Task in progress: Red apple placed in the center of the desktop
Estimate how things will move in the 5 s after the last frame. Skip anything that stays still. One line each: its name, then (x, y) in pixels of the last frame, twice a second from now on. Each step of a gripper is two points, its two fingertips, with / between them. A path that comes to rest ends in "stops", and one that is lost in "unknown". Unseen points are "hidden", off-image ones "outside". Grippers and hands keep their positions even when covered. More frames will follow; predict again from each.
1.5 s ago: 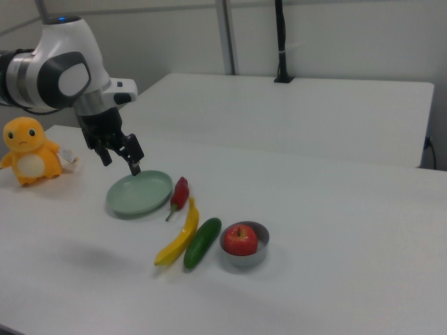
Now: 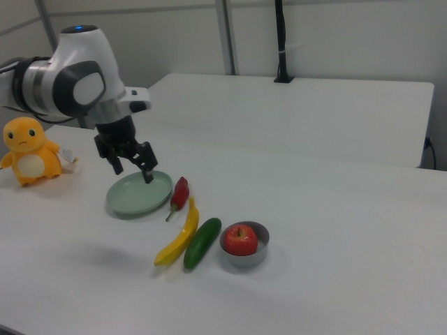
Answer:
red apple: (240, 241) (240, 241) (240, 241) (240, 241) (240, 241) (240, 241) (241, 236) (243, 231) (227, 212) (198, 191) (164, 195)
gripper: (147, 181)/(120, 173) (198, 195)/(168, 186) (230, 218)/(201, 208) (245, 230)/(216, 221) (249, 234)/(219, 225) (251, 240)/(222, 232) (250, 241)/(226, 234) (251, 239)/(228, 232) (253, 208)/(230, 201) (205, 188)/(183, 181) (167, 190)/(146, 184)

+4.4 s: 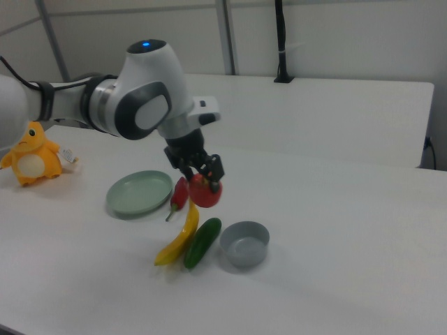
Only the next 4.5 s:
red apple: (205, 191) (171, 195) (152, 201) (152, 211) (152, 219) stops
gripper: (216, 190)/(194, 183) (171, 188)/(150, 181) (157, 205)/(136, 199) (157, 219)/(136, 214) (162, 216)/(138, 211) (163, 214)/(137, 208) (163, 177)/(136, 172) (146, 160)/(120, 152) (147, 162)/(121, 154) (147, 165)/(121, 156)

